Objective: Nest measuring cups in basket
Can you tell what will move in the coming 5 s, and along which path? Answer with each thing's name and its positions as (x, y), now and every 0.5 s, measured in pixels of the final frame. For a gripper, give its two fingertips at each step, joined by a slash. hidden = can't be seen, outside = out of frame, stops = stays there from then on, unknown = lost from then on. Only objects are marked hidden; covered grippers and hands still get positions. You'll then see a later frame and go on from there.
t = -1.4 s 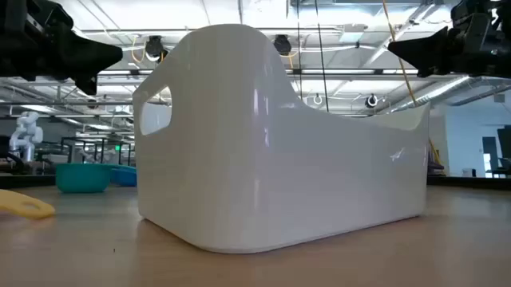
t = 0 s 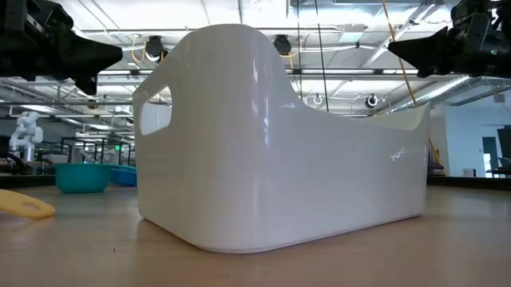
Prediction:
robot's left gripper: (122, 47)/(120, 44) (122, 47)/(120, 44) (122, 47)/(120, 44) (121, 37)/(119, 34) (119, 18)/(117, 14) (159, 24)/(159, 21) (193, 91)/(199, 79) (210, 142)/(218, 134) (209, 164)/(216, 160) (212, 162)/(213, 162) (218, 146)/(218, 146)
robot's right gripper: (388, 58)/(388, 58) (388, 58)/(388, 58) (388, 58)/(388, 58) (388, 58)/(388, 58) (388, 57)/(388, 57) (386, 60)/(386, 60) (386, 61)/(386, 61) (385, 66)/(385, 66) (385, 67)/(385, 67) (385, 69)/(385, 69) (379, 77)/(379, 77)

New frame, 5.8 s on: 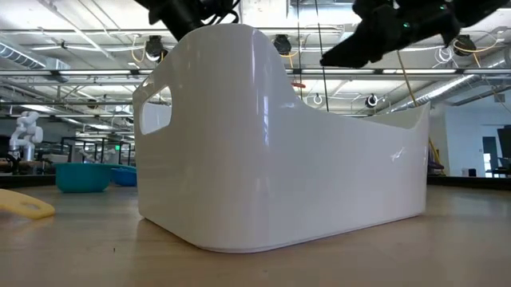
red measuring cup: (267, 88) (267, 89) hidden hidden hidden hidden hidden hidden (372, 120) hidden hidden
robot's left gripper: (240, 93)/(241, 93) (240, 93)/(241, 93) (241, 92)/(242, 92) (243, 91)/(243, 90) (242, 92)/(242, 91) (241, 93)/(244, 90) (238, 86)/(247, 78) (236, 38)/(242, 27) (244, 45)/(249, 32) (243, 49)/(248, 36) (243, 49)/(248, 36)
robot's right gripper: (322, 57)/(319, 63) (294, 69)/(292, 75) (288, 78)/(288, 84) (285, 88)/(286, 92) (285, 86)/(285, 89) (286, 90)/(287, 92) (301, 82)/(300, 84) (351, 76)/(348, 82) (393, 112)/(387, 119) (403, 117)/(396, 123) (410, 129)/(402, 136)

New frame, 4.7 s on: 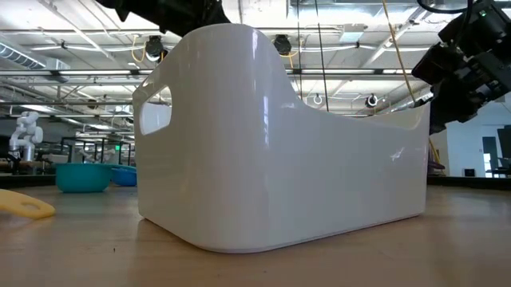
robot's right gripper: (409, 125)/(402, 131) (412, 135)/(401, 142) (418, 155)/(404, 162) (389, 158)/(378, 163) (366, 155)/(355, 160) (370, 133)/(362, 139) (353, 133)/(350, 133) (365, 153)/(364, 151) (376, 157)/(374, 156) (371, 171)/(368, 169) (367, 174)/(366, 172)

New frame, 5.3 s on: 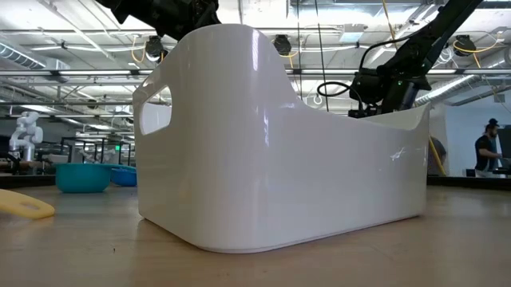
red measuring cup: hidden hidden hidden hidden (334, 104) (337, 128) hidden hidden hidden hidden hidden
teal measuring cup: (87, 177) (87, 177) (87, 177) (87, 177) (87, 177) (87, 177) (87, 177) (87, 177) (87, 177) (87, 177) (99, 168)
robot's left gripper: (240, 54)/(242, 41) (240, 54)/(242, 41) (240, 54)/(242, 41) (239, 58)/(242, 47) (238, 60)/(241, 48) (237, 60)/(241, 48) (237, 60)/(241, 48) (196, 81)/(198, 70) (119, 124)/(119, 118) (82, 166)/(82, 165) (80, 173)/(81, 172)
robot's right gripper: (367, 174)/(366, 173) (367, 173)/(366, 173) (356, 150)/(355, 150) (352, 107)/(349, 111) (365, 118)/(359, 121) (367, 134)/(361, 137) (365, 134)/(357, 137) (366, 114)/(357, 120) (359, 76)/(353, 84) stops

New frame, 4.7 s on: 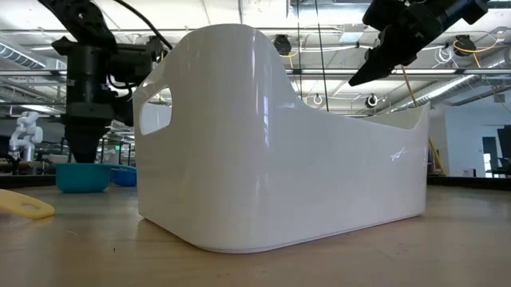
teal measuring cup: (87, 177) (106, 163) (151, 120) hidden hidden hidden hidden hidden hidden hidden hidden
robot's left gripper: (83, 171)/(85, 170) (81, 174)/(81, 174) (157, 110)/(157, 110) (206, 98)/(206, 98) (233, 103)/(234, 103) (239, 100)/(239, 100) (239, 101)/(239, 100) (237, 102)/(239, 100) (234, 102)/(239, 97) (244, 47)/(247, 41) (244, 38)/(246, 29)
robot's right gripper: (358, 75)/(352, 83) (359, 75)/(352, 82) (343, 73)/(336, 80) (307, 57)/(301, 67) (289, 70)/(283, 80) (280, 78)/(276, 86) (281, 81)/(278, 87) (281, 83)/(279, 87) (290, 90)/(288, 94) (330, 88)/(327, 93) (362, 113)/(357, 119)

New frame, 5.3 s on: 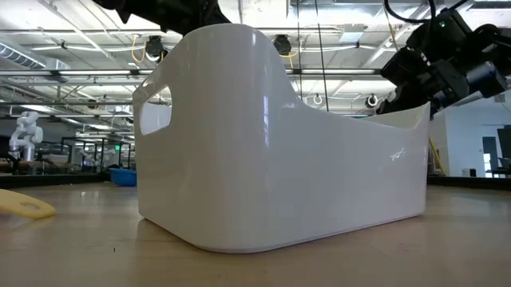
green measuring cup: hidden hidden hidden hidden hidden hidden hidden hidden (299, 53) (326, 79) (341, 107)
robot's left gripper: (243, 40)/(245, 32) (243, 42)/(245, 34) (227, 84)/(230, 79) (226, 132)/(229, 130) (230, 161)/(234, 159) (228, 177)/(232, 176) (227, 163)/(227, 163) (265, 90)/(265, 90) (294, 69)/(294, 68) (318, 93)/(319, 93) (324, 122)/(325, 121)
robot's right gripper: (368, 124)/(363, 129) (374, 126)/(365, 132) (360, 107)/(351, 116) (344, 87)/(340, 97) (346, 90)/(341, 100) (346, 91)/(341, 100) (346, 92)/(341, 100) (352, 110)/(353, 113) (360, 106)/(364, 109) stops

